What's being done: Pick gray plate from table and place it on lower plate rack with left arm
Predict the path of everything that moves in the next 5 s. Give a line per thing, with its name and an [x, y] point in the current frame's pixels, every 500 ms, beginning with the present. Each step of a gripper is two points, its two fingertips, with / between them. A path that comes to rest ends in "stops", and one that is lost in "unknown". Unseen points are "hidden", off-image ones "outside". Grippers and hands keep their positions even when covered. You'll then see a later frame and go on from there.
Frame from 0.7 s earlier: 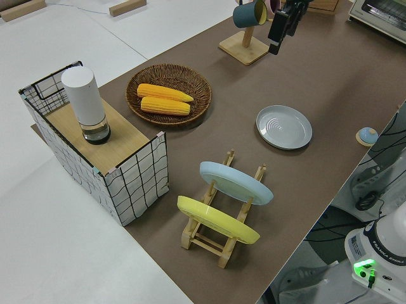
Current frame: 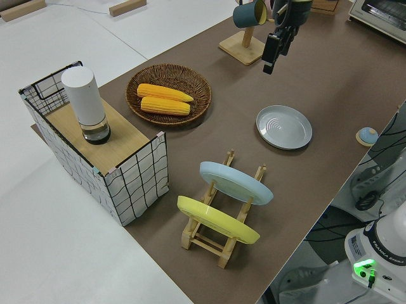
gray plate: [284, 127] [284, 127] [284, 127] [284, 127] [282, 125] [280, 123] [273, 122] [266, 123] [259, 134] [251, 144] [250, 153]
black robot gripper: [267, 72]/[284, 54] [266, 100]/[281, 84] [266, 129]/[278, 113] [266, 146]/[276, 134] [268, 142]/[274, 135] [269, 138]/[272, 135] [265, 130]/[267, 127] [261, 124]/[263, 121] [258, 128]/[260, 125] [255, 132]/[257, 129] [256, 134]/[261, 129]

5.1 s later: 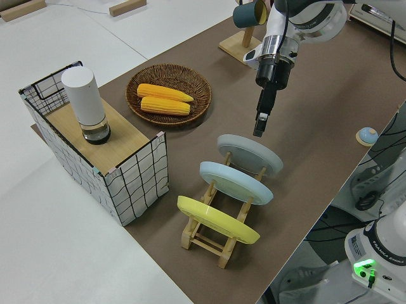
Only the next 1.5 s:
black robot gripper: [257, 135]/[262, 129] [267, 105]/[276, 96] [277, 76]/[290, 63] [286, 48]/[303, 32]

